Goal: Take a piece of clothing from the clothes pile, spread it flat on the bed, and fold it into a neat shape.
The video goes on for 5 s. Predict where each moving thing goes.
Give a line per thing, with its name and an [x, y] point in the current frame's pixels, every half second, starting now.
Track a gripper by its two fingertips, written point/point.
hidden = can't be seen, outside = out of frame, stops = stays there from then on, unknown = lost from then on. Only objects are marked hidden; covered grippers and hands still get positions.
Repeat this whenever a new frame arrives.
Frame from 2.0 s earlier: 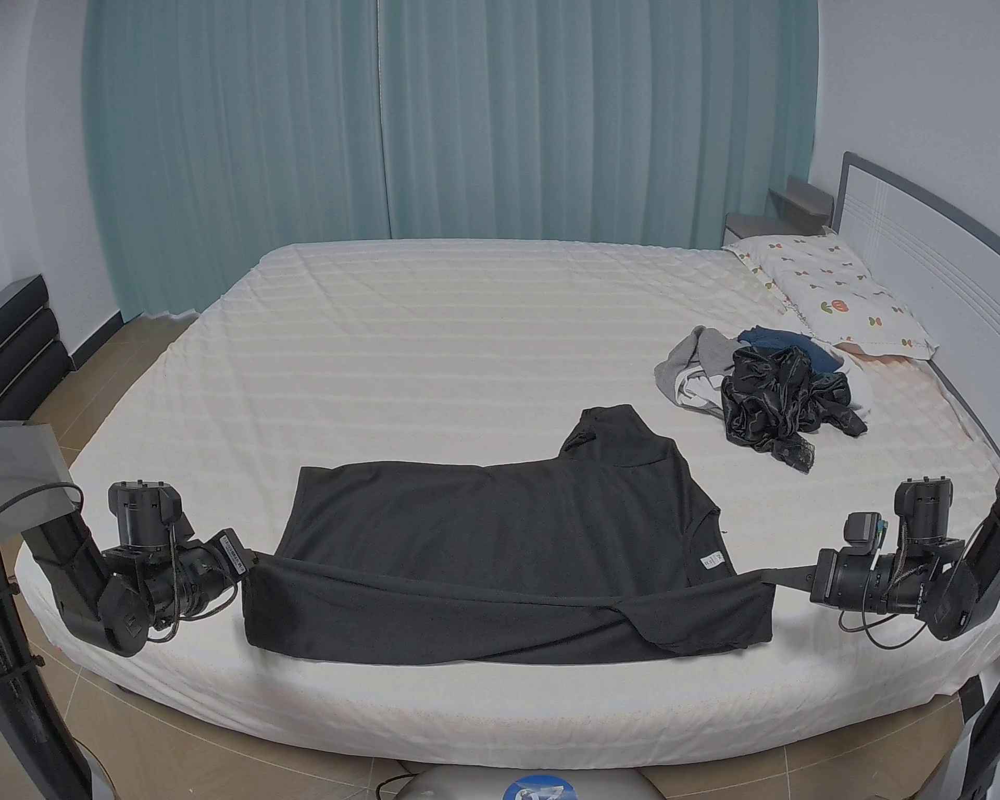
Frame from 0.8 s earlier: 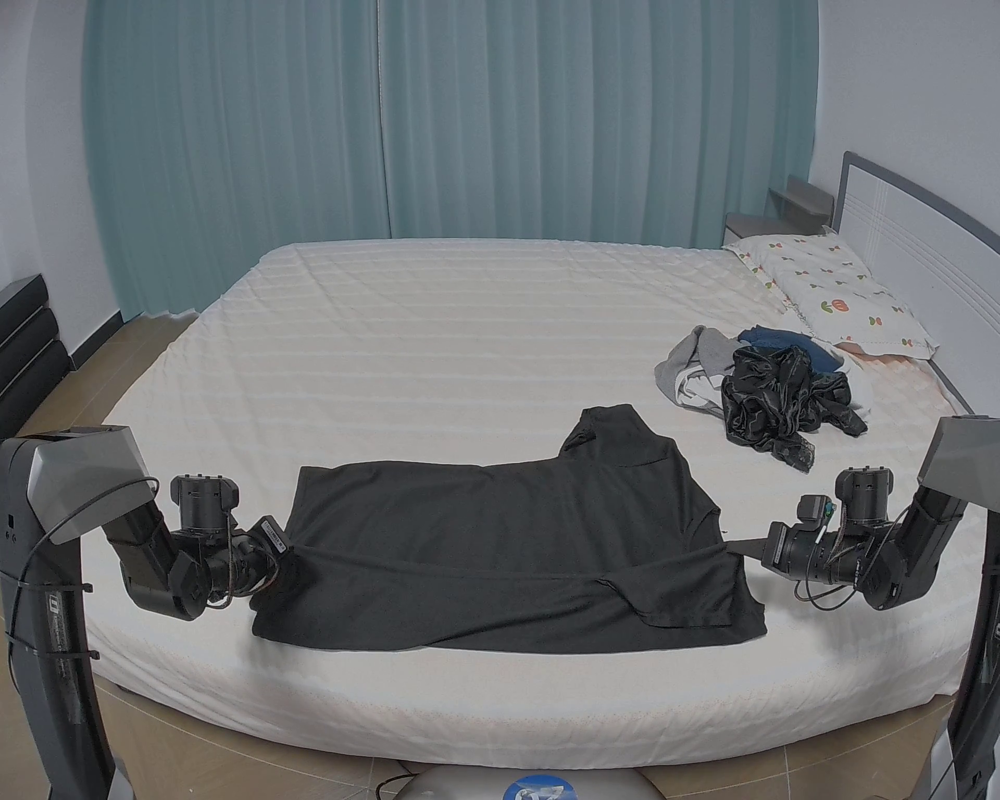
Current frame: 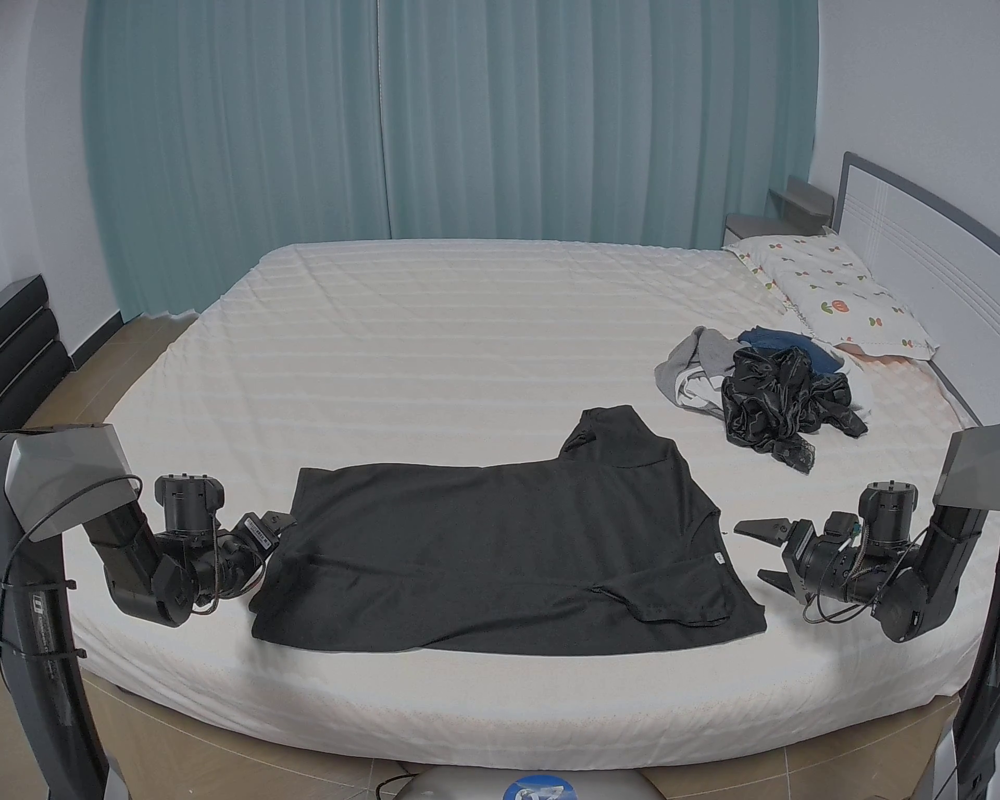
black T-shirt: [522, 553] [520, 583] stops
robot's left gripper: [253, 565]/[292, 520] [260, 567]/[296, 522] [258, 570]/[295, 543] [263, 584]/[303, 565] [275, 590]/[278, 589] [272, 594]/[274, 592] [270, 589]/[273, 587] stops
robot's right gripper: [742, 518]/[761, 566] [738, 539]/[755, 587] [721, 568]/[744, 609] [715, 582]/[739, 621] [720, 580]/[743, 620] [726, 586]/[751, 626] [724, 573]/[754, 612] [701, 539]/[738, 563] [690, 564]/[727, 577] [717, 584]/[719, 584] [728, 569]/[729, 570]

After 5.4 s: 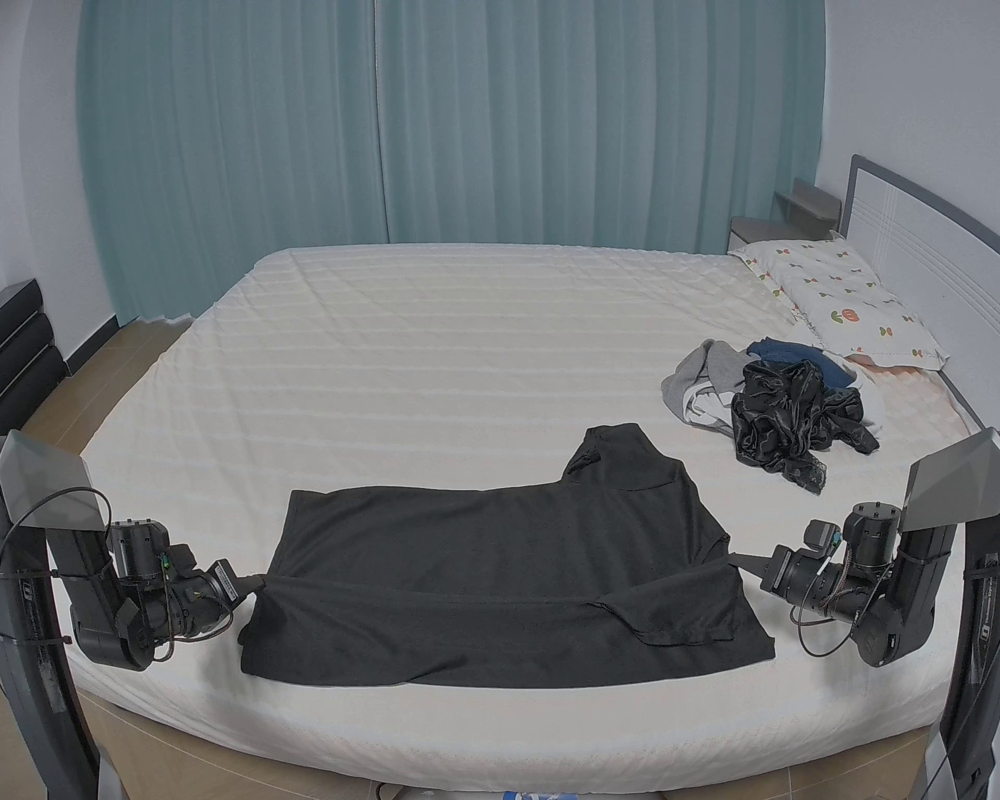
black T-shirt: [519, 581] [519, 578] [517, 577] [517, 577] [517, 577] [517, 577] [527, 577] [538, 582] stops
robot's left gripper: [259, 581]/[261, 579] [252, 577]/[254, 575] [247, 569]/[249, 567] [253, 563]/[255, 561] [264, 577]/[270, 573] [233, 584]/[266, 552] [223, 578]/[255, 545] [224, 577]/[256, 542] [238, 570]/[270, 534] [251, 560]/[284, 521] [254, 560]/[287, 521]
robot's right gripper: [735, 550]/[737, 551] [739, 537]/[741, 538] [738, 535]/[740, 536] [729, 548]/[730, 549] [718, 555]/[727, 560] [719, 540]/[748, 567] [723, 537]/[752, 564] [723, 535]/[751, 562] stops

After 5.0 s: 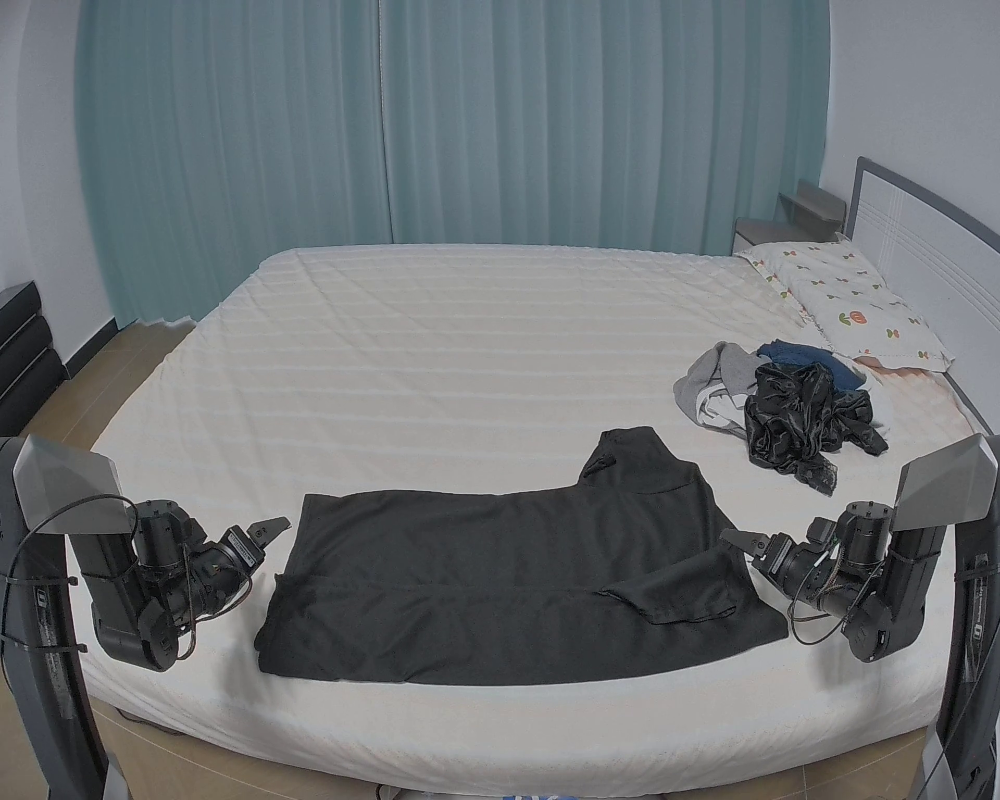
black T-shirt: [534, 581] [522, 577] [513, 578] [509, 580] [509, 580] [509, 580] [506, 575] stops
robot's left gripper: [254, 560]/[287, 521] [260, 553]/[291, 512] [256, 512]/[291, 472] [261, 489]/[304, 463] [280, 498]/[324, 474] [296, 489]/[298, 487] [282, 474]/[284, 472] [276, 477]/[278, 474] [276, 480]/[277, 478] [274, 477]/[276, 474] [262, 465]/[263, 463]
robot's right gripper: [726, 529]/[755, 557] [726, 528]/[755, 556] [726, 531]/[755, 559] [722, 540]/[752, 568] [714, 552]/[745, 579] [717, 516]/[751, 543] [684, 468]/[724, 492] [650, 442]/[696, 460] [657, 454]/[676, 461] [677, 449]/[680, 450] [687, 427]/[689, 428]

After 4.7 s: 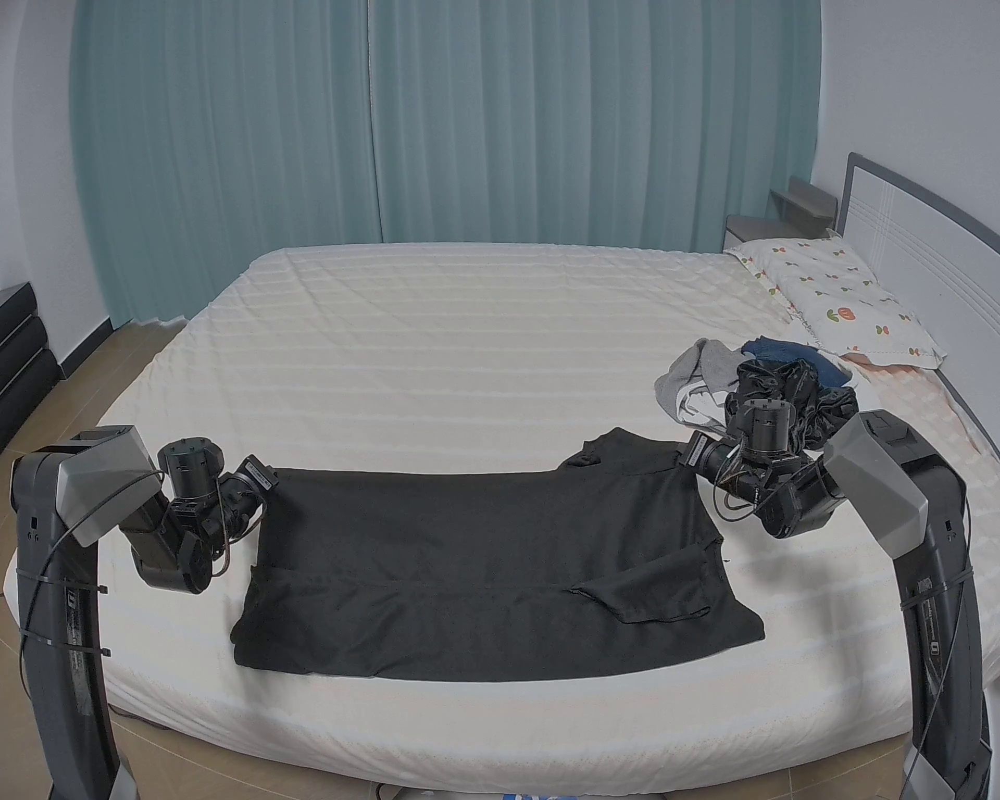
black T-shirt: [502, 569] [502, 573] [502, 578] [501, 579] [500, 571] [500, 576] [501, 587] [502, 596] stops
robot's left gripper: [268, 470]/[270, 468] [260, 467]/[262, 465] [261, 472]/[263, 470] [254, 493]/[256, 491] [252, 478]/[253, 476] [256, 484]/[258, 482] [254, 505]/[256, 504] [254, 534]/[256, 534] [254, 553]/[256, 553] [255, 572]/[258, 572] [239, 572]/[275, 578]
robot's right gripper: [687, 439]/[690, 441] [686, 437]/[688, 438] [696, 452]/[698, 453] [702, 463]/[704, 464] [695, 440]/[697, 441] [695, 460]/[697, 461] [704, 480]/[706, 481] [713, 520]/[716, 520] [715, 546]/[718, 547] [716, 557]/[718, 557] [700, 552]/[738, 559]

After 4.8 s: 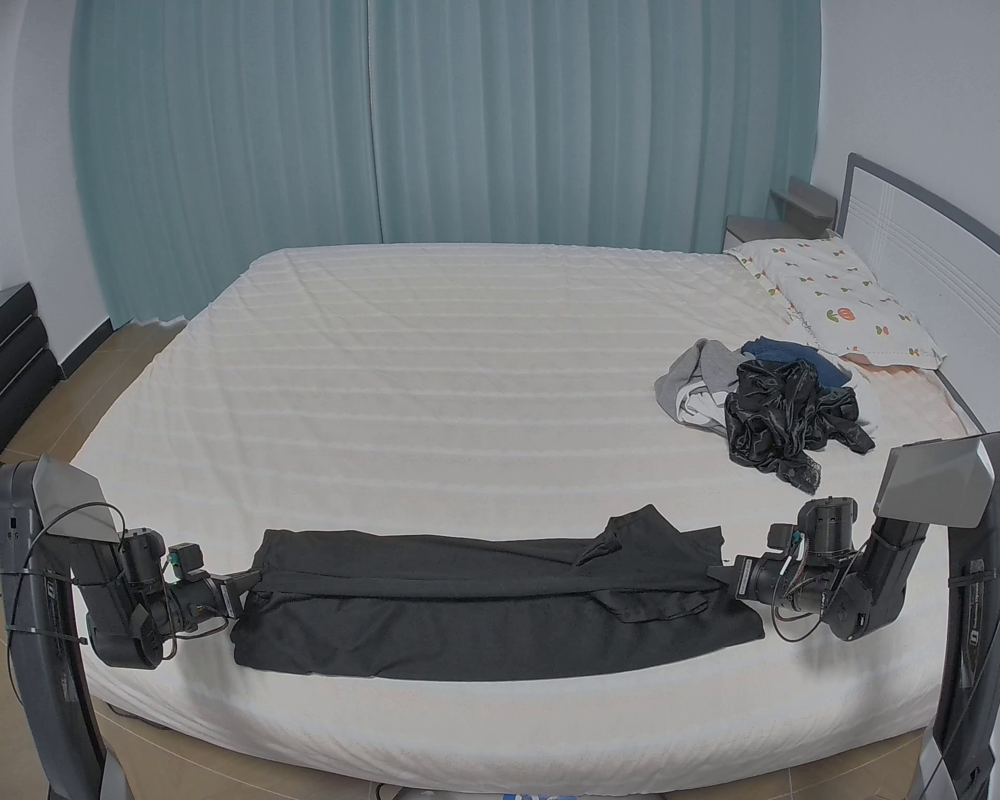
robot's left gripper: [252, 573]/[260, 574] [227, 563]/[267, 567] [240, 539]/[274, 510] [272, 530]/[312, 497] [259, 534]/[297, 500] [274, 527]/[276, 525] [266, 525]/[268, 523] [263, 525]/[265, 523] [260, 531]/[262, 530] [237, 535]/[274, 500] [217, 547]/[249, 503]
robot's right gripper: [712, 564]/[720, 566] [713, 521]/[751, 539] [708, 478]/[737, 511] [700, 485]/[726, 522] [700, 486]/[726, 523] [695, 492]/[722, 527] [691, 501]/[719, 534] [708, 515]/[710, 517] [714, 511]/[715, 512] [710, 488]/[739, 521] [697, 500]/[725, 544]

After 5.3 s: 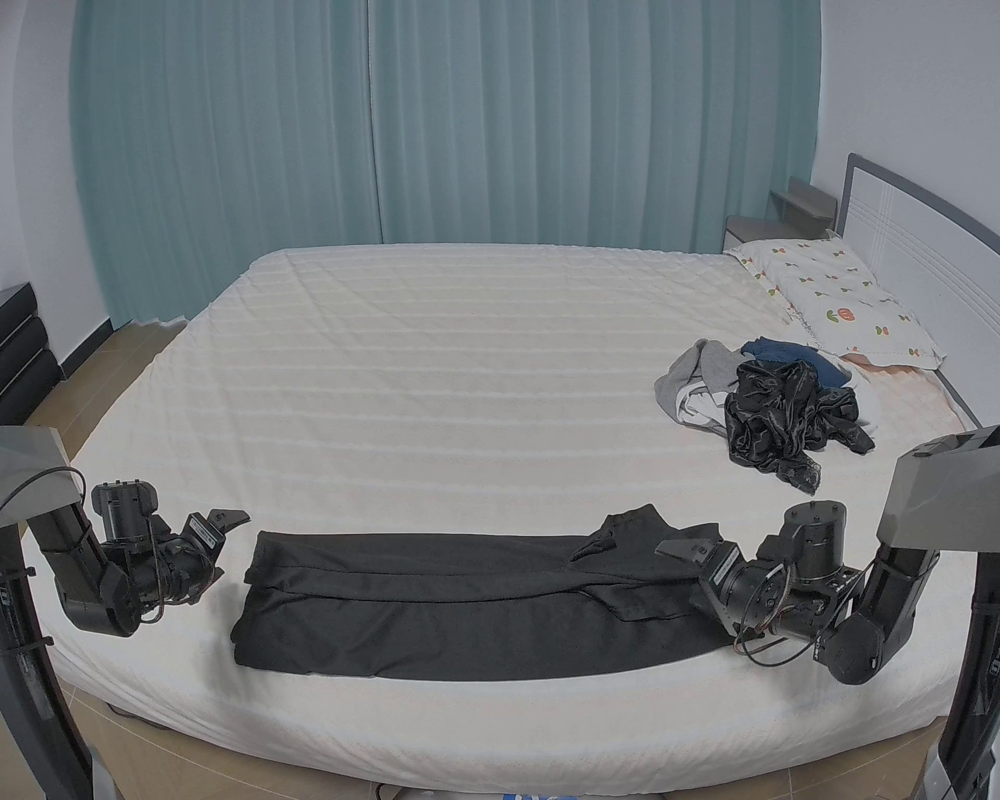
robot's left gripper: [226, 571]/[251, 519] [232, 578]/[258, 527] [235, 584]/[260, 534] [235, 586]/[261, 536] [235, 585]/[261, 536] [237, 590]/[262, 541] [238, 592]/[263, 543] [238, 593]/[264, 545] [238, 594]/[265, 547] [238, 594]/[265, 547] [237, 578]/[264, 531]
robot's right gripper: [661, 547]/[692, 597] [645, 570]/[681, 617] [637, 570]/[674, 615] [655, 591]/[658, 593] [661, 597]/[663, 599] [669, 613]/[671, 615] [649, 612]/[696, 644] [683, 570]/[727, 606] [686, 604]/[699, 613] [702, 617]/[707, 620] [689, 579]/[733, 608]

